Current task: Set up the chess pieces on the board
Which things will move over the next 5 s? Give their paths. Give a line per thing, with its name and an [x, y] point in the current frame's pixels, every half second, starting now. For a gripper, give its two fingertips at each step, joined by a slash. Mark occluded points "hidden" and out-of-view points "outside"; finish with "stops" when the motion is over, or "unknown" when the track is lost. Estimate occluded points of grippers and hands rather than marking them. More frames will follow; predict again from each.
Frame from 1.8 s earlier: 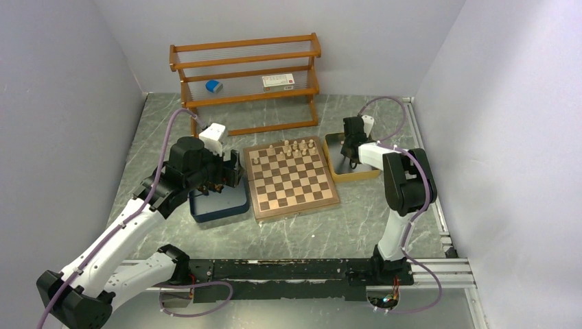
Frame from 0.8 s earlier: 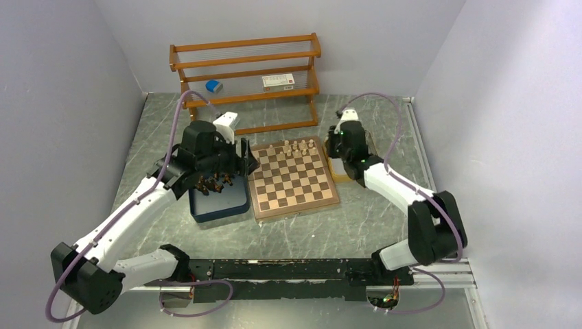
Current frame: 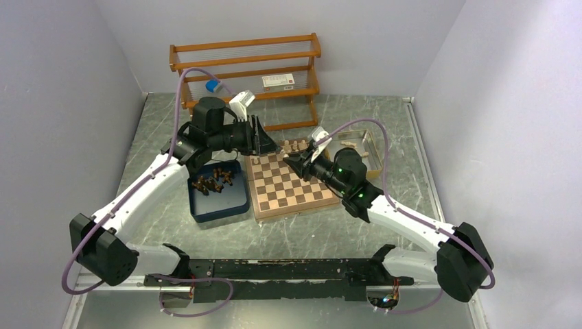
light wooden pawn: [284, 157] [282, 158] [280, 158] [276, 157] [271, 154] hidden hidden hidden hidden hidden hidden
robot's left gripper: [273, 147]/[280, 148] [276, 150]/[282, 151] [278, 153]/[283, 153] [279, 154]/[281, 154] [270, 148]/[273, 148] [271, 150]/[274, 151] [273, 159]/[276, 160] [274, 152]/[276, 153] stops
robot's right gripper: [284, 157]/[287, 155] [279, 161]/[282, 158] [279, 161]/[281, 158] [278, 161]/[282, 156] [286, 165]/[308, 152] [310, 156]/[334, 153] [316, 155]/[339, 154] stops

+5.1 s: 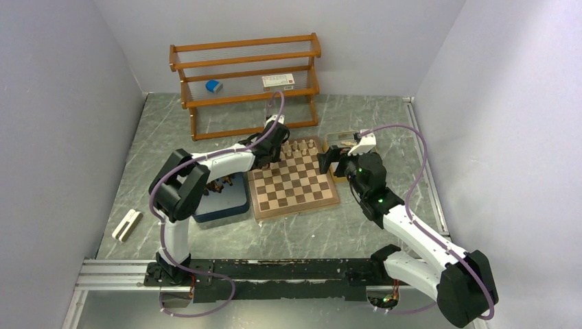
light wooden chess piece: hidden hidden hidden hidden hidden hidden hidden hidden [354, 156] [341, 151] [316, 140]
robot's left gripper: [272, 153]/[274, 154] [271, 153]/[276, 154] [271, 155]/[277, 156] [270, 142]/[282, 144] [254, 146]/[277, 155] [242, 164]/[265, 176] [233, 161]/[258, 173] [232, 160]/[256, 172] [231, 160]/[256, 172] [234, 163]/[258, 173] [248, 162]/[271, 170]
robot's right gripper: [319, 153]/[343, 152] [319, 154]/[343, 153] [319, 155]/[343, 154] [322, 151]/[346, 153] [333, 146]/[352, 147] [350, 145]/[357, 145] [354, 151]/[361, 151] [355, 153]/[360, 152] [355, 148]/[359, 148] [353, 142]/[357, 142] [323, 136]/[326, 135]

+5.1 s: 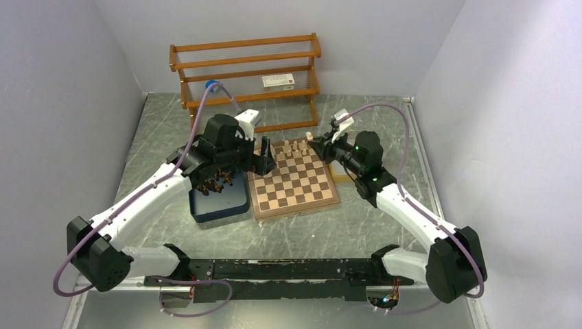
light wooden chess piece: [309, 137] [285, 157] [286, 163] [286, 164] hidden hidden hidden hidden hidden [263, 151] [263, 151]
robot's left gripper: [254, 157]/[275, 165] [271, 150]/[283, 158] [282, 156]/[287, 164] [285, 161]/[286, 163] [281, 156]/[282, 158] [265, 138]/[267, 139] [261, 145]/[263, 145] [259, 146]/[261, 146] [262, 148]/[264, 149] stops
robot's right gripper: [310, 141]/[313, 139] [287, 162]/[288, 158] [286, 167]/[287, 163] [285, 168]/[286, 163] [283, 178]/[293, 154] [291, 165]/[309, 150] [295, 162]/[316, 152] stops

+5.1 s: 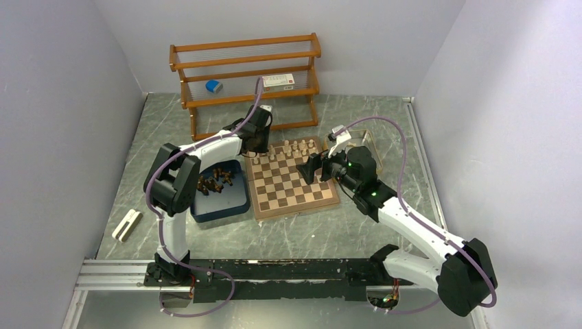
robot's left gripper: [263, 148]/[266, 149] [262, 148]/[267, 149] [256, 127]/[271, 130] [241, 140]/[263, 147] [232, 159]/[253, 168] [228, 158]/[250, 166] stops
robot's right gripper: [297, 165]/[318, 155] [296, 166]/[317, 156] [302, 156]/[326, 151] [340, 145]/[351, 144] [347, 148]/[356, 147] [344, 153]/[352, 150] [345, 153]/[352, 151] [343, 156]/[351, 153] [345, 159]/[352, 155] stops

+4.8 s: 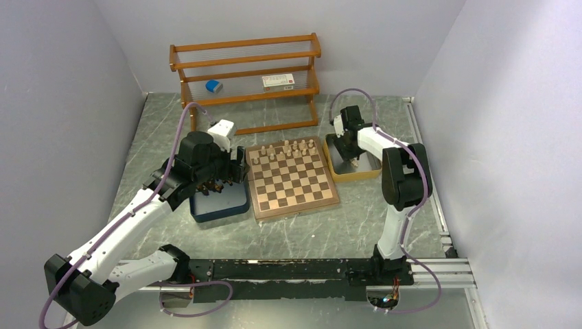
light wooden chess piece: [355, 162] [352, 156] [350, 151] [341, 146] [321, 139] [312, 137] [307, 136] stops
robot's left gripper: [227, 159]/[249, 167] [227, 159]/[249, 167] [227, 159]/[249, 168] [229, 158]/[251, 165] [237, 139]/[258, 144] [273, 132]/[288, 139] [288, 130]/[298, 148] [300, 133]/[305, 149] [305, 137]/[309, 154] [307, 137]/[310, 149] [308, 141]/[309, 144]
robot's right gripper: [346, 161]/[354, 156] [346, 158]/[351, 156] [349, 155]/[353, 154] [337, 137]/[341, 138] [324, 130]/[325, 132] [316, 127]/[315, 130] [310, 130]/[310, 134] stops

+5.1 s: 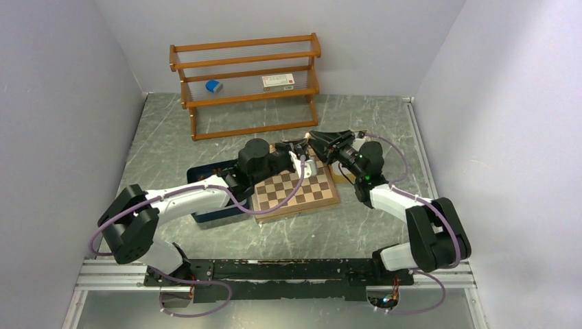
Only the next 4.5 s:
light wooden chess piece: [306, 137] hidden hidden [280, 144] [277, 142] [277, 145] stops
robot's left gripper: [308, 141]/[309, 144] [299, 127]/[300, 129] [286, 127]/[287, 128] [284, 137]/[285, 138] [280, 132]/[281, 132] [281, 134]/[282, 135] [282, 138]/[283, 138] [282, 139]/[283, 140] stops
robot's right gripper: [310, 132]/[308, 139] [319, 135]/[320, 148] [322, 141]/[332, 153] [323, 142]/[337, 153] [326, 144]/[342, 153] stops

